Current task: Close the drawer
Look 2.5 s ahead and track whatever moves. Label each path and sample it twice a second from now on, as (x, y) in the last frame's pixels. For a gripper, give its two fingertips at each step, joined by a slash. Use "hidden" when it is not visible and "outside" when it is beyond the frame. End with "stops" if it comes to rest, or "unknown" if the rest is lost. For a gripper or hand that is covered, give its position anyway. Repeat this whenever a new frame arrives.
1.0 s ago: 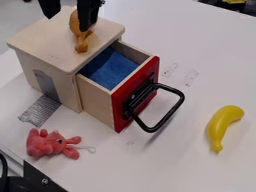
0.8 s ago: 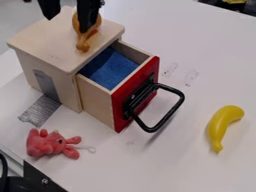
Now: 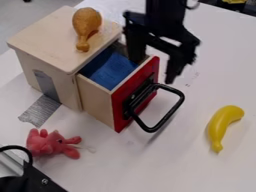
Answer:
wooden drawer with red front and black handle: (116, 83) (116, 83) (116, 83) (95, 71) (82, 64) (80, 63)
black robot gripper: (136, 62)/(169, 83) (151, 96)/(181, 114) (161, 111)/(184, 127) (141, 101)/(155, 110) (124, 92)/(134, 99) (112, 88)/(127, 98)

